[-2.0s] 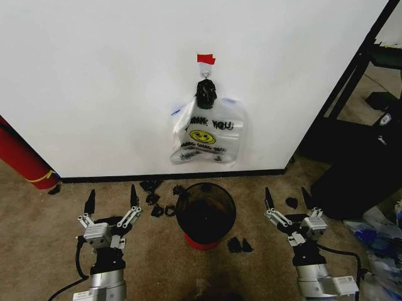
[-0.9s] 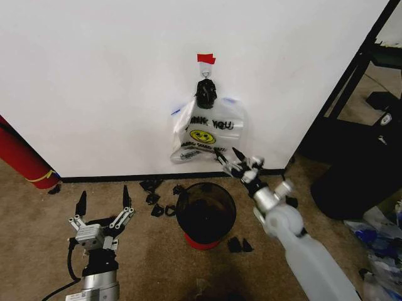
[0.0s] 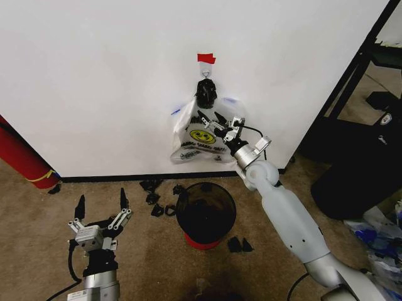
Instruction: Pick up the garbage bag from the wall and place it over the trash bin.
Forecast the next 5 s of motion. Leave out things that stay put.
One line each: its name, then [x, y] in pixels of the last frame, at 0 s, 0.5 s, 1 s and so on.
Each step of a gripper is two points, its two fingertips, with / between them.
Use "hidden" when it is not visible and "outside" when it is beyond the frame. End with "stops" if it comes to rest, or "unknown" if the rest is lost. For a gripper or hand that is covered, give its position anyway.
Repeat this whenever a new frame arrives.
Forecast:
robot's left gripper: [84, 196]/[121, 189] [85, 197]/[121, 190] [85, 198]/[121, 190] [87, 198]/[122, 190] [87, 198]/[123, 191] [88, 198]/[124, 190] [87, 198]/[123, 190] [93, 198]/[128, 191] stops
robot's right gripper: [214, 112]/[200, 112] [212, 103]/[198, 102] [210, 101]/[195, 101] [208, 103]/[193, 105] [206, 101]/[199, 102] [206, 102]/[206, 102] [208, 110]/[208, 110] [210, 110]/[210, 110] [209, 104]/[203, 104] [210, 102]/[200, 102] [206, 101]/[205, 101]

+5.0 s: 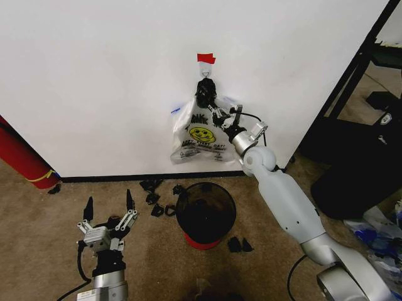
translucent plastic bag with blue handles: [207, 130] [207, 131] [208, 132] [208, 132] [208, 131] [210, 130] [215, 130] [219, 134] [219, 138] [219, 142] [221, 146]
robot's left gripper: [92, 198]/[127, 191] [91, 197]/[126, 190] [93, 198]/[128, 190] [95, 197]/[129, 190] [98, 197]/[132, 190] [100, 196]/[134, 190] [100, 195]/[135, 189] [103, 194]/[137, 189] stops
robot's right gripper: [206, 101]/[205, 101] [207, 104]/[207, 104] [210, 116]/[210, 116] [213, 129]/[213, 129] [218, 143]/[218, 143] [222, 154]/[222, 154] [225, 170]/[225, 170] [227, 180]/[226, 180] [226, 196]/[226, 196] [223, 211]/[223, 211] [230, 219]/[230, 219]

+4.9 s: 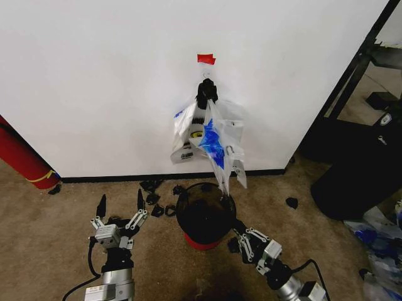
translucent plastic bag with blue handles: [220, 145] [223, 150] [219, 152] [206, 146] [207, 145] [207, 144] [210, 144] [213, 143] stops
robot's left gripper: [105, 196]/[138, 190] [107, 196]/[140, 191] [109, 197]/[142, 192] [115, 195]/[148, 191] [140, 173]/[172, 180] [188, 149]/[214, 158] [207, 148]/[231, 158] [212, 141]/[234, 156] [214, 148]/[229, 160] [213, 151]/[220, 156] [213, 145]/[213, 145]
robot's right gripper: [228, 218]/[228, 218] [242, 230]/[242, 230] [241, 233]/[241, 233] [235, 195]/[235, 195] [229, 189]/[229, 189] [231, 189]/[231, 189] [238, 189]/[238, 189] [239, 189]/[239, 189] stops

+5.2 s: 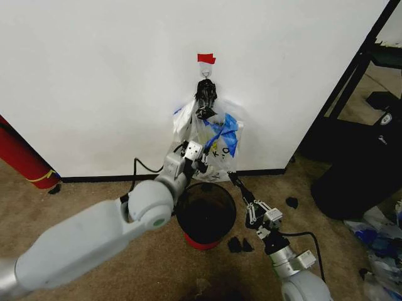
translucent plastic bag with blue handles: [212, 144] [208, 144] [205, 143] [204, 143] [205, 143] [208, 142] [211, 141] [211, 148] [210, 157] [208, 172] [207, 183]
robot's left gripper: [208, 147]/[209, 147] [200, 151]/[200, 151] [208, 152]/[208, 152] [210, 150]/[210, 150] [210, 148]/[210, 148] [211, 148]/[211, 148] [191, 141]/[191, 141] [181, 159]/[181, 159] [181, 172]/[181, 172] [179, 182]/[179, 182] [172, 179]/[172, 179]
robot's right gripper: [242, 189]/[242, 189] [261, 181]/[255, 185] [267, 151]/[247, 162] [239, 145]/[226, 155] [224, 137]/[216, 144] [226, 139]/[226, 139] [246, 140]/[246, 140] [250, 152]/[250, 152] [253, 168]/[253, 168] [249, 183]/[249, 183] [251, 170]/[251, 170]

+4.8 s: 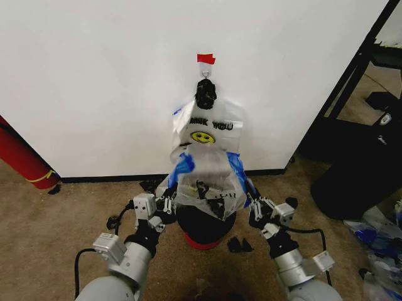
translucent plastic bag with blue handles: [207, 182] [208, 185] [209, 179] [205, 192] [205, 201] [207, 213] [210, 222] stops
robot's left gripper: [175, 184]/[175, 184] [170, 177]/[170, 177] [178, 171]/[178, 171] [173, 190]/[173, 190] [173, 212]/[173, 212] [174, 229]/[174, 229] [186, 244]/[186, 244] [186, 248]/[186, 248] [189, 250]/[189, 250] [188, 245]/[189, 245] [185, 246]/[192, 245]
robot's right gripper: [246, 185]/[246, 185] [252, 158]/[252, 158] [250, 157]/[250, 157] [242, 176]/[242, 176] [241, 198]/[241, 198] [245, 209]/[245, 209] [249, 216]/[249, 216] [249, 219]/[249, 219] [252, 217]/[251, 217] [249, 213]/[249, 213] [251, 213]/[248, 213]

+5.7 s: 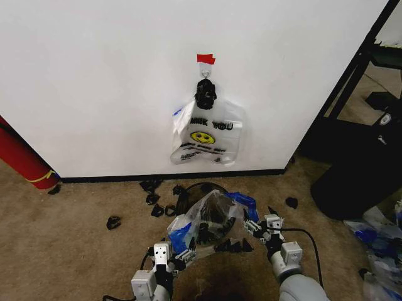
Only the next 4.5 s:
translucent plastic bag with blue handles: [211, 224] [212, 224] [212, 224] [212, 224] [212, 224] [213, 224] [217, 221] [220, 209] [214, 205] [205, 205]
black mesh trash bin with red base: [205, 215] [205, 215] [205, 215] [205, 215] [205, 215] [206, 215] [208, 213] [208, 207] [200, 207] [190, 209]
robot's left gripper: [166, 239]/[193, 238] [146, 197]/[176, 200] [155, 183]/[178, 187] [180, 181]/[199, 188] [190, 184]/[207, 191] [190, 186]/[201, 190] [193, 188]/[194, 188] [186, 180]/[187, 180] [170, 194]/[171, 194] [164, 200]/[164, 199]
robot's right gripper: [267, 208]/[245, 211] [275, 193]/[248, 196] [292, 190]/[262, 194] [328, 189]/[293, 190] [350, 194]/[313, 191] [345, 192]/[308, 189] [340, 192]/[305, 189] [338, 194]/[303, 191] [325, 192]/[292, 189] [321, 193]/[289, 191]

